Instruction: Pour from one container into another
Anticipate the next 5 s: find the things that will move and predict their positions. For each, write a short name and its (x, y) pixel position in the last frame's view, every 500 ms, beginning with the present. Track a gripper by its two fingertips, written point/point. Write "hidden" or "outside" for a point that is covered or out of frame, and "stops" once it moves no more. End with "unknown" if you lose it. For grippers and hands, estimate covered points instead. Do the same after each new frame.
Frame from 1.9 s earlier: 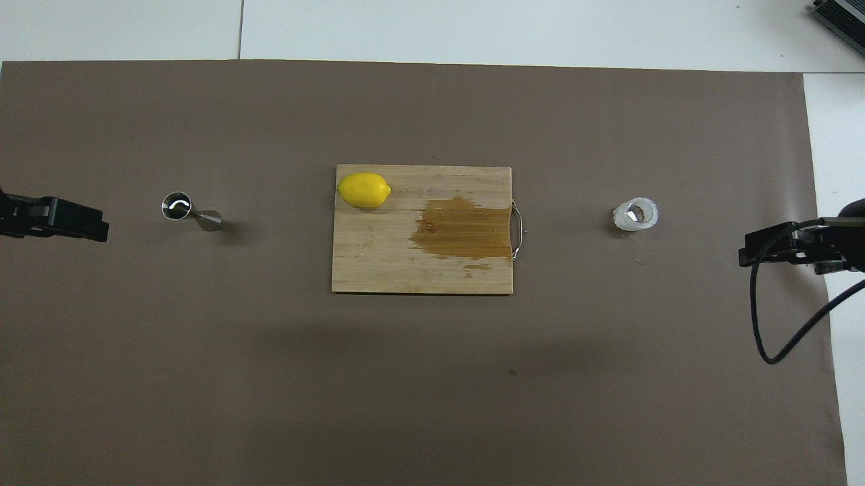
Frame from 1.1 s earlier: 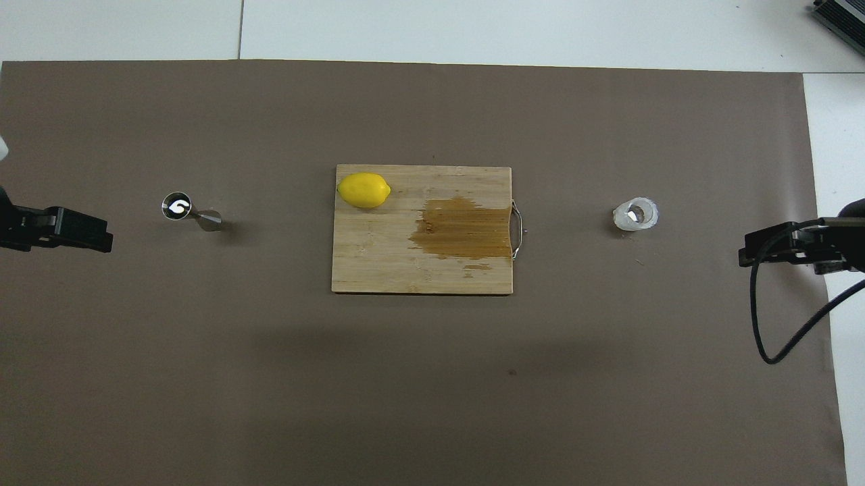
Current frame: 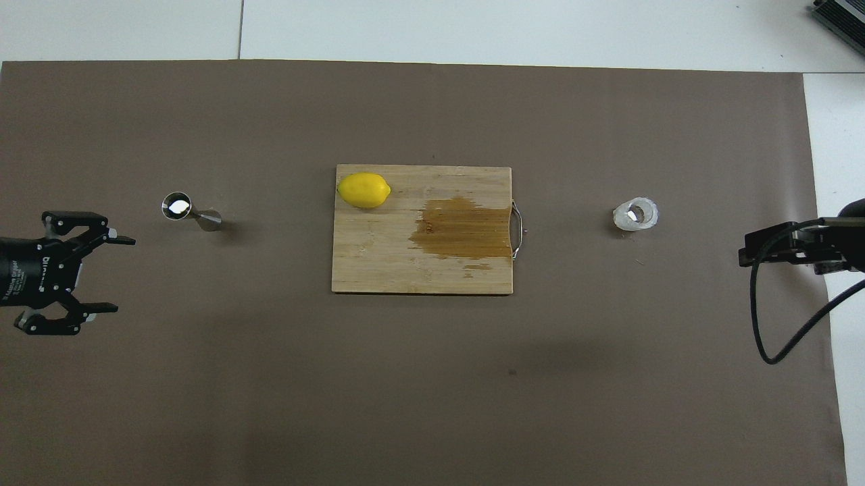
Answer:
robot's left gripper: (128, 242)/(111, 303) (127, 230)/(139, 290) (113, 226)/(141, 276) (110, 224)/(150, 260) (135, 217)/(179, 244) (143, 216)/(187, 237) (149, 201)/(194, 221) (152, 194)/(197, 213) (154, 194)/(198, 212) (161, 194)/(195, 208) (169, 196)/(194, 206)

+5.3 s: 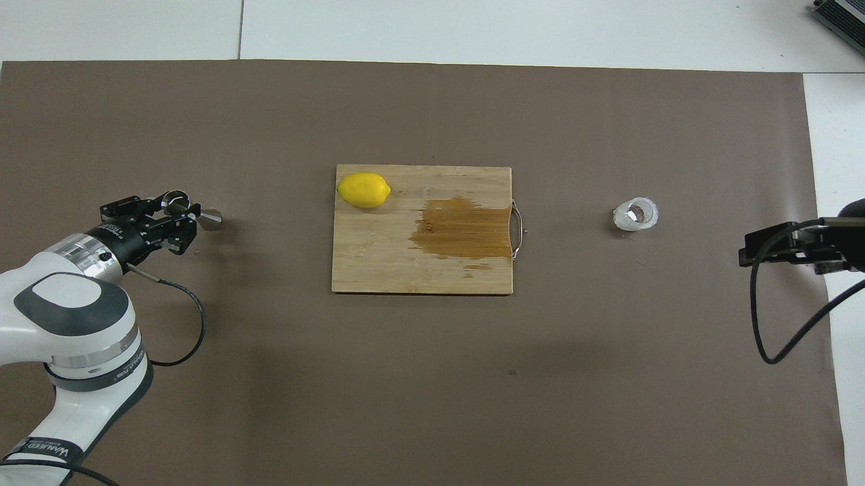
steel jigger: (192, 211) (191, 194) (242, 183) (306, 181) (376, 200) (421, 216) (447, 220) (466, 237) (472, 244) stops
robot's left gripper: (170, 195)/(195, 205) (165, 180)/(191, 191) (212, 164)/(238, 178) (283, 157)/(307, 176) (378, 184)/(400, 207) (407, 191)/(429, 215) (439, 200)/(459, 222) (461, 219)/(481, 240) (467, 226)/(486, 248) (467, 226)/(486, 248) (461, 223)/(488, 255)

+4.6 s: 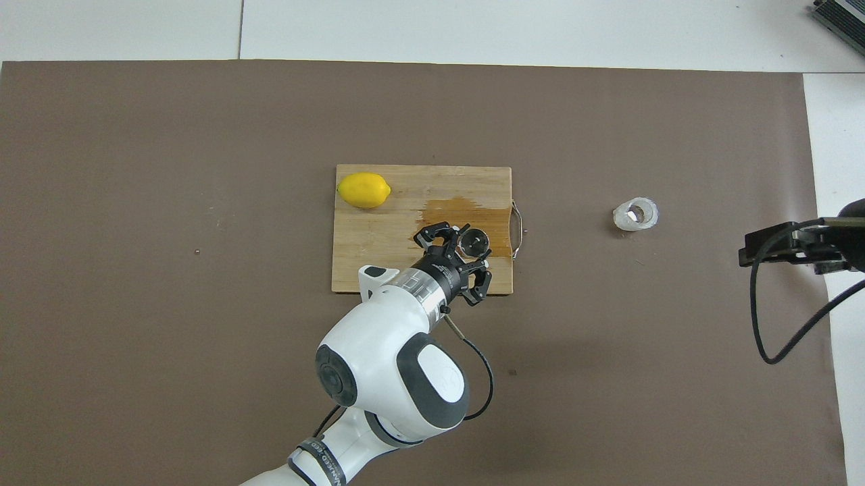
robot's left gripper: (466, 226)/(486, 249) (460, 223)/(488, 255) (456, 212)/(492, 252) (440, 176)/(481, 219) (411, 142)/(436, 199) (367, 151)/(361, 213) (335, 177)/(301, 229) (271, 191)/(215, 217) (228, 215)/(162, 219) (173, 216)/(104, 219) (135, 226)/(64, 225)

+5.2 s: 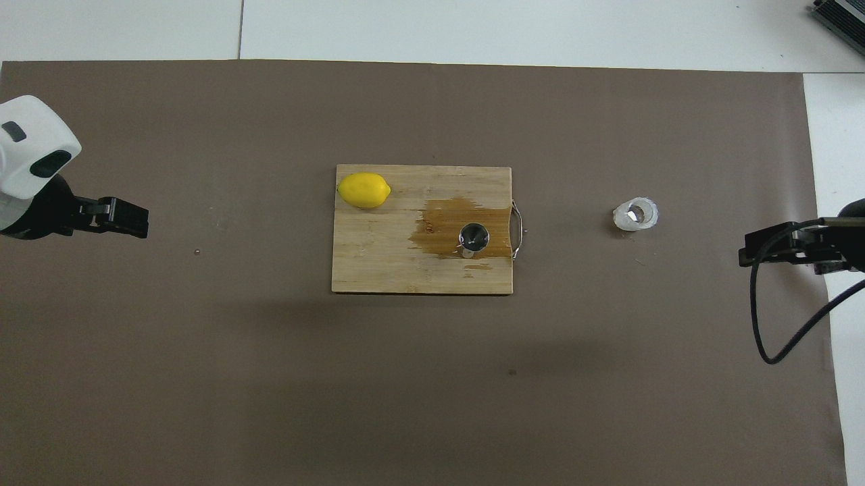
small clear glass: (635, 215) (635, 215) (635, 215) (635, 215) (635, 215) (635, 215) (635, 215) (635, 215) (635, 212) (614, 203) (574, 203)
robot's left gripper: (141, 229)/(71, 227) (123, 217)/(51, 218) (114, 219)/(42, 222) stops
robot's right gripper: (815, 265)/(745, 258) (818, 265)/(747, 259) (818, 223)/(761, 253) (771, 197)/(745, 247) (703, 188)/(690, 235) (658, 196)/(649, 239) (644, 200)/(636, 242) (633, 196)/(625, 239) (629, 200)/(623, 233) (609, 191)/(605, 215) (567, 194)/(562, 221)

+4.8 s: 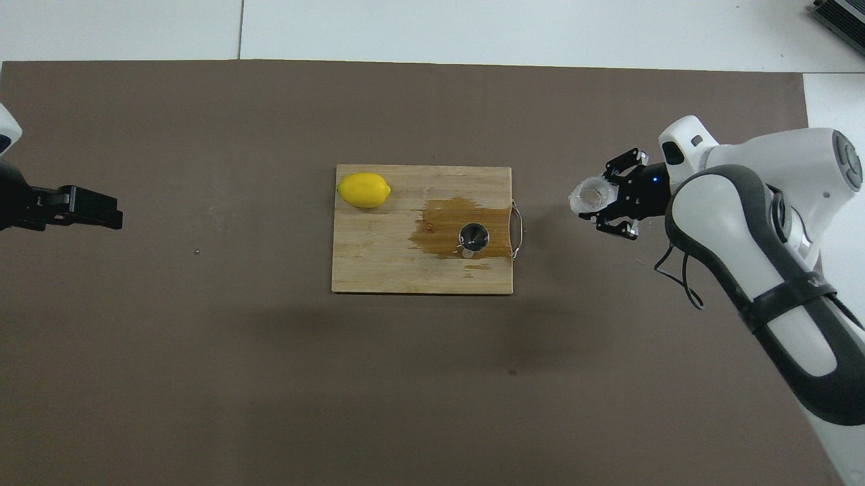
small clear glass: (592, 196) (551, 212) (519, 219) (504, 227) hidden hidden hidden (516, 223) stops
robot's right gripper: (587, 187)/(583, 213) (552, 202)/(549, 230) (528, 207)/(525, 236) (518, 209)/(516, 238) (519, 204)/(518, 233) (520, 203)/(519, 233) (514, 203)/(513, 233) stops

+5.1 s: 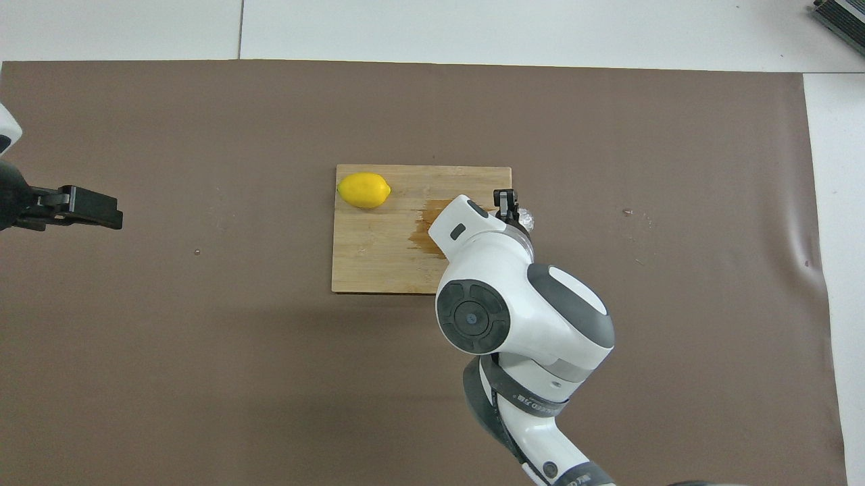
small clear glass: (514, 223) (512, 224) (512, 224) (515, 222) hidden hidden (529, 212) (584, 195) (631, 204) (635, 214) (635, 215)
robot's right gripper: (512, 205)/(513, 234) (510, 207)/(512, 235) (509, 207)/(511, 235) (512, 203)/(513, 232) (512, 207)/(510, 236) (513, 207)/(510, 237) (536, 197)/(528, 226) (583, 184)/(574, 211) (625, 192)/(620, 217) (630, 197)/(623, 229) (636, 184)/(623, 228)

